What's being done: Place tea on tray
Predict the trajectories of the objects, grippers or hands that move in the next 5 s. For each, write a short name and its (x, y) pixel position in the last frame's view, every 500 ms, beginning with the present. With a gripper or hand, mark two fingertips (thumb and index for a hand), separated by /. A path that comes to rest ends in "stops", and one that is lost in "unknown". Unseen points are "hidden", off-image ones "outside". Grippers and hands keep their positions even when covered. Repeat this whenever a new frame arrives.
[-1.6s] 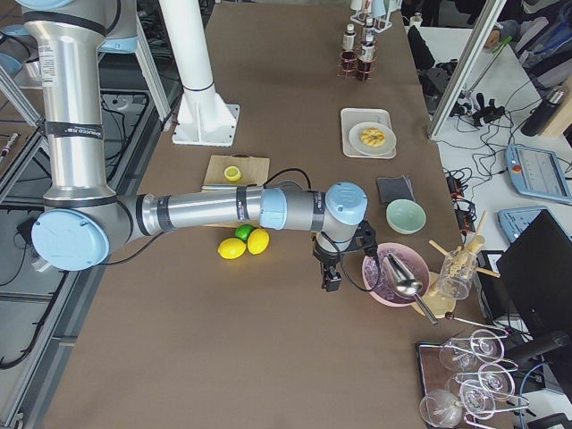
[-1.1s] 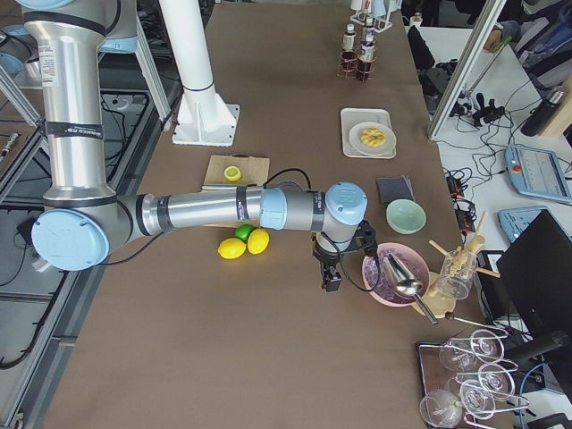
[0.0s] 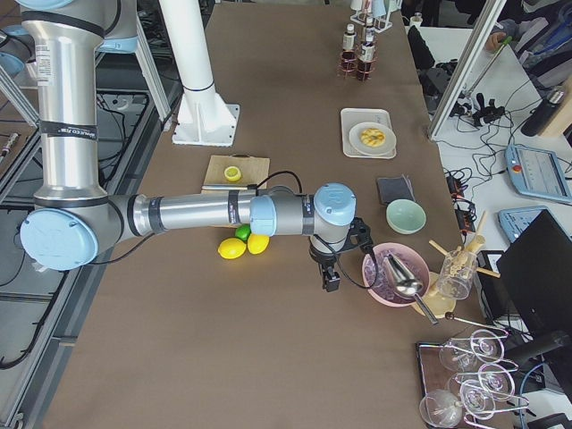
dark tea bottle with white cap: (348, 48) (348, 48) (348, 48) (348, 48) (348, 48) (348, 47) (349, 43) (350, 40) (341, 48) (329, 60) (316, 73)
robot's left gripper: outside/(324, 6) (336, 12)/(333, 20) (339, 24)/(336, 32) (343, 25)/(339, 34) (348, 24)/(344, 33) (351, 25)/(348, 33) (348, 30)/(347, 34) (355, 14)/(354, 18) outside (335, 14)/(334, 17) (318, 54)/(318, 59)

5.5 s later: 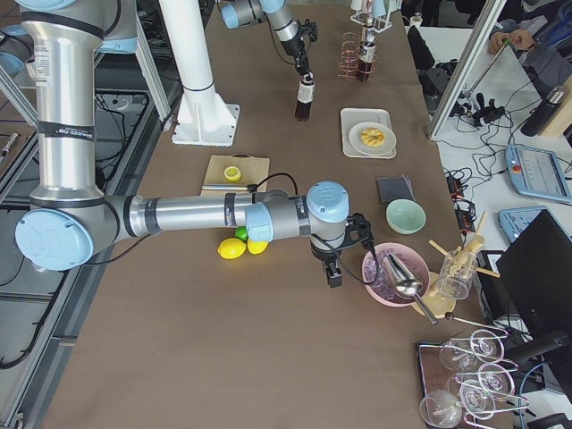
dark tea bottle with white cap: (305, 97) (296, 106) (294, 108) (293, 109) (292, 109) (292, 109) (292, 109) (293, 108) (295, 106) (297, 104) (339, 94)
hand on the right: (513, 36)/(509, 39) (517, 52)/(510, 55) (504, 66)/(495, 69) stops
robot's left gripper: (306, 79)/(305, 84) (299, 86)/(298, 91) (297, 88)/(296, 93) (296, 87)/(295, 94) (314, 67)/(312, 77) (333, 31)/(330, 40) (338, 24)/(334, 33) (339, 25)/(335, 34) (338, 24)/(334, 33) stops
robot's right gripper: (321, 252)/(331, 281) (321, 252)/(332, 281) (321, 252)/(331, 281) (323, 249)/(332, 278) (346, 199)/(352, 225) (338, 116)/(338, 138) (305, 73)/(302, 91) (296, 77)/(293, 91) (293, 86)/(292, 94) (298, 82)/(298, 87) (342, 65)/(342, 70)

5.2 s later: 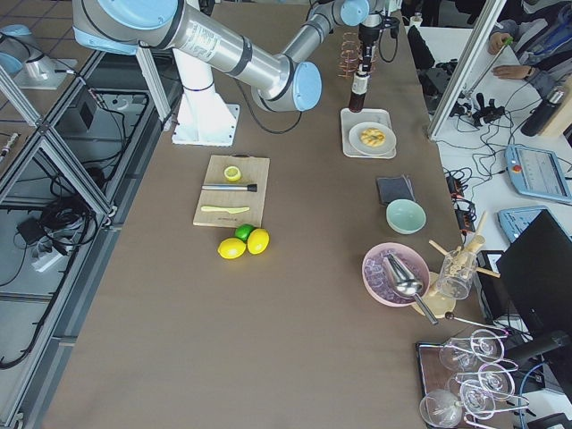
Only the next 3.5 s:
dark tea bottle with white cap: (359, 89) (363, 94) (367, 98) (370, 101) (370, 101) hidden (370, 101) (370, 101)
robot's left gripper: (333, 26)/(329, 35) (333, 26)/(328, 35) (332, 25)/(327, 35) (337, 9)/(331, 18) outside outside outside outside
robot's right gripper: (359, 66)/(360, 71) (373, 76)/(373, 81) (375, 73)/(375, 84) (377, 73)/(381, 88) (368, 112)/(375, 130) (351, 174)/(364, 194) (337, 237)/(352, 264) (322, 264)/(335, 295)

